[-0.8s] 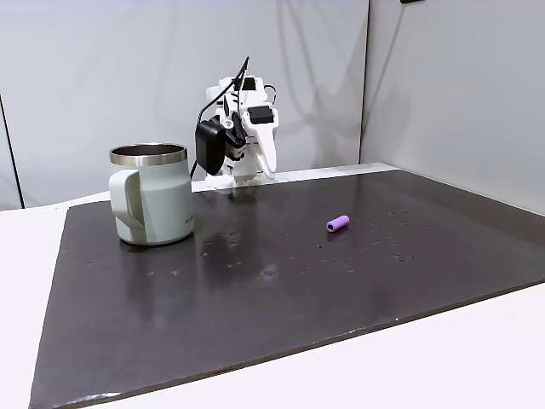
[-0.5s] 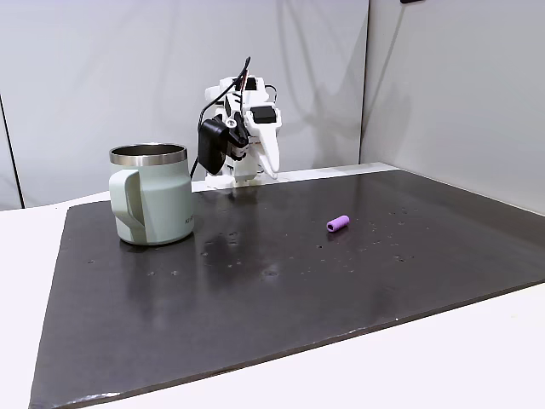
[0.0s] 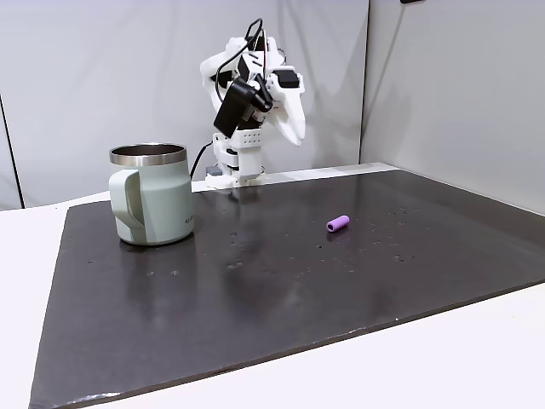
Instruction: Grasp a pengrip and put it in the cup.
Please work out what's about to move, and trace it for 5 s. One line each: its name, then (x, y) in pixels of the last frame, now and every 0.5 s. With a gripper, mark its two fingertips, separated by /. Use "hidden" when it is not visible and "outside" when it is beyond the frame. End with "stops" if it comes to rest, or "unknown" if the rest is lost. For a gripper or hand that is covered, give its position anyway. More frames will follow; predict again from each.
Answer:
purple pen grip: (338, 223) (338, 223) (338, 223) (338, 223) (338, 223) (338, 223) (338, 223) (330, 207) (292, 163) (218, 96) (151, 83)
white robot gripper: (302, 139)/(299, 145) (346, 122)/(339, 127) (350, 155)/(342, 157) (354, 185)/(343, 184) (359, 199)/(339, 194) (359, 214)/(329, 206) (358, 227)/(328, 218) (344, 213)/(322, 206) (299, 168)/(285, 163) (223, 99)/(213, 95) (152, 84)/(148, 83)

